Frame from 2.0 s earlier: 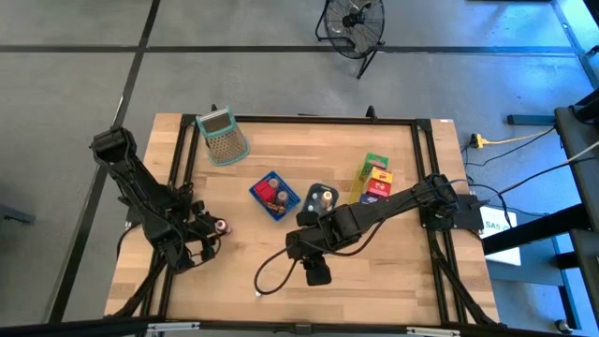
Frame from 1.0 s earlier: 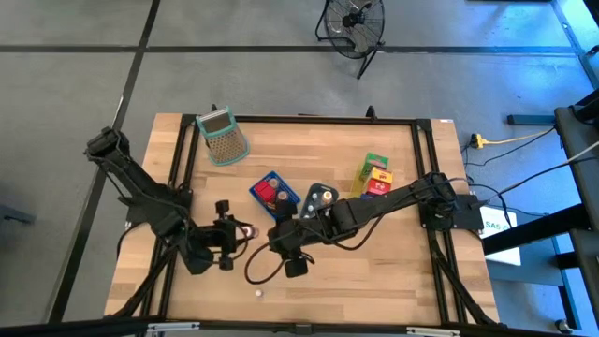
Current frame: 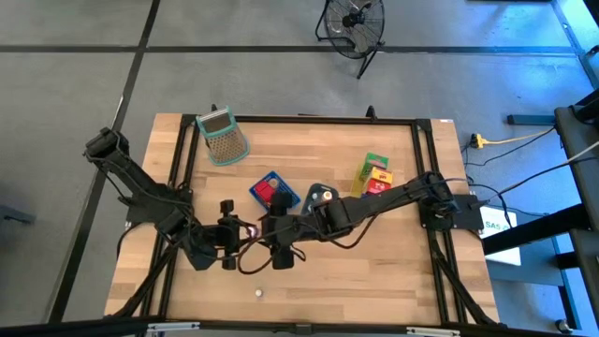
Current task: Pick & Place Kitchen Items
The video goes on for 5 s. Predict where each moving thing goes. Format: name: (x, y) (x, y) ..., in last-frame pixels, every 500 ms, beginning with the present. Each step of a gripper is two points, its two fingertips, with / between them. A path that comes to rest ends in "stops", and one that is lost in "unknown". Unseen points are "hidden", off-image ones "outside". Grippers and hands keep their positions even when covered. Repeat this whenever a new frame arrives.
pink bottle with white cap: (253, 232) (258, 231) (260, 230) (260, 230) (260, 230) (261, 231) hidden hidden hidden (391, 168) (356, 187)
robot's left gripper: (256, 226)/(257, 236) (263, 222)/(264, 232) (265, 224)/(266, 234) (265, 224)/(266, 234) (265, 223)/(266, 234) (266, 223)/(266, 236) (266, 224)/(266, 239) (265, 225)/(265, 240) (264, 226)/(263, 240) (262, 224)/(262, 238) (264, 217)/(264, 231)
robot's right gripper: (259, 241)/(259, 220) (254, 240)/(254, 220) (254, 238)/(253, 218) (254, 236)/(253, 220) (254, 234)/(254, 225) (255, 236)/(254, 227) (267, 236)/(267, 227) (302, 217)/(305, 209) (340, 199)/(344, 190) (396, 159)/(401, 151) (351, 189)/(352, 181)

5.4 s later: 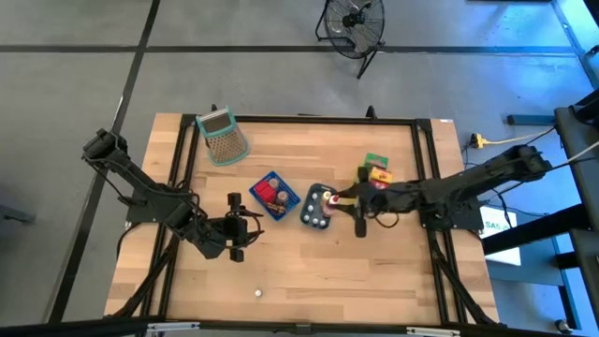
pink bottle with white cap: (328, 203) (323, 205) (321, 204) (319, 203) (317, 204) (315, 204) stops
robot's right gripper: (330, 204)/(331, 197) (318, 202)/(319, 195) (316, 203)/(319, 197) (315, 202)/(318, 196) (314, 200)/(317, 194) (311, 202)/(314, 196) (312, 199)/(314, 193) stops

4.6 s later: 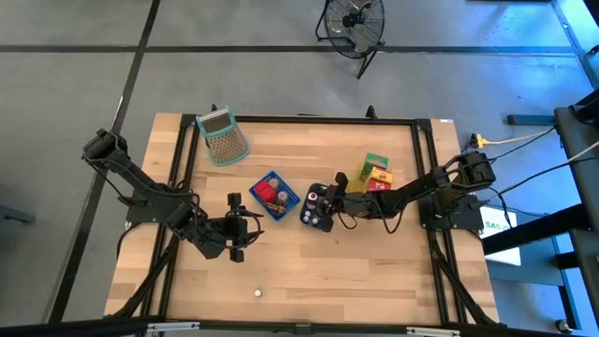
robot's left gripper: (264, 217)/(264, 230) (264, 219)/(264, 233) (264, 219)/(264, 233) (264, 219)/(264, 233) (264, 219)/(264, 233) (264, 219)/(264, 233) (264, 219)/(264, 233) (263, 222)/(263, 235) (261, 239)/(259, 253) (246, 263)/(242, 276) (245, 277)/(240, 290)
robot's right gripper: (309, 199)/(312, 193) (312, 196)/(315, 190) (309, 202)/(312, 195) (308, 204)/(311, 197) (309, 202)/(312, 196) (309, 204)/(312, 196) (308, 206)/(312, 196) (309, 201)/(313, 191) (301, 205)/(305, 193) (297, 220)/(300, 207) (297, 228)/(300, 215)

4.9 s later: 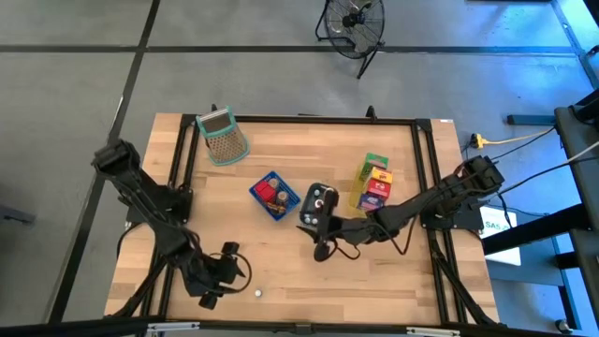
small white-capped bottle: (258, 293) (258, 293) (258, 293) (258, 293) (258, 293) (258, 293) (258, 293) (257, 293) (259, 287) (273, 271) (282, 267)
robot's left gripper: (245, 277)/(240, 291) (248, 282)/(244, 295) (256, 289)/(252, 302) (260, 285)/(257, 298) (261, 285)/(258, 298) (262, 286)/(259, 299) (261, 288)/(259, 298) (261, 292)/(260, 296) (265, 286)/(264, 291) (280, 271)/(278, 276) (289, 268)/(288, 273)
robot's right gripper: (297, 225)/(299, 212) (297, 239)/(298, 226) (298, 246)/(299, 233) (299, 255)/(299, 241) (299, 256)/(299, 242) (299, 256)/(299, 242) (299, 256)/(299, 242) (299, 257)/(299, 243) (305, 272)/(303, 258) (309, 282)/(305, 268) (308, 280)/(302, 267)

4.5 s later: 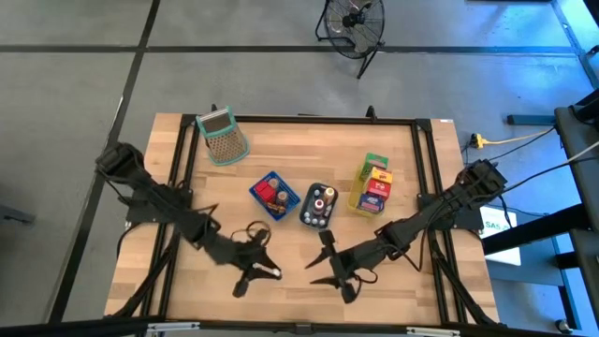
small white-capped bottle: (273, 271) (282, 267) (291, 262) (297, 258) (299, 256) (299, 256) hidden hidden hidden hidden hidden
robot's left gripper: (280, 271)/(278, 276) (289, 268)/(288, 273) (301, 264)/(299, 268) (298, 262)/(296, 266) (301, 256)/(299, 260) (300, 255)/(299, 259) (300, 255)/(299, 259) (301, 255)/(300, 257) (294, 255)/(293, 256) (301, 248)/(300, 250) (303, 244)/(300, 255)
robot's right gripper: (309, 282)/(305, 268) (308, 280)/(302, 267) (304, 275)/(299, 262) (301, 263)/(297, 251) (302, 267)/(297, 254) (304, 269)/(298, 257) (309, 274)/(302, 262) (306, 267)/(300, 255) (311, 272)/(305, 260) (313, 269)/(309, 256) (314, 268)/(310, 255)

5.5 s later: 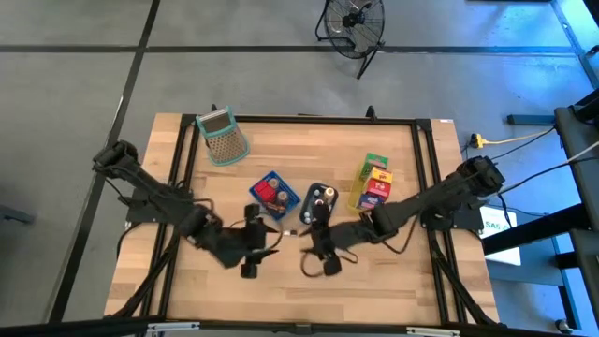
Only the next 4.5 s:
robot's left gripper: (279, 232)/(279, 249) (260, 229)/(262, 246) (255, 232)/(258, 250) stops
robot's right gripper: (302, 252)/(299, 239) (290, 248)/(287, 236) (287, 243)/(285, 233) (286, 240)/(284, 227) (286, 241)/(284, 229) (287, 241)/(285, 230) (287, 239)/(285, 229) (287, 236)/(286, 231) (284, 240)/(283, 237) (289, 237)/(288, 234)

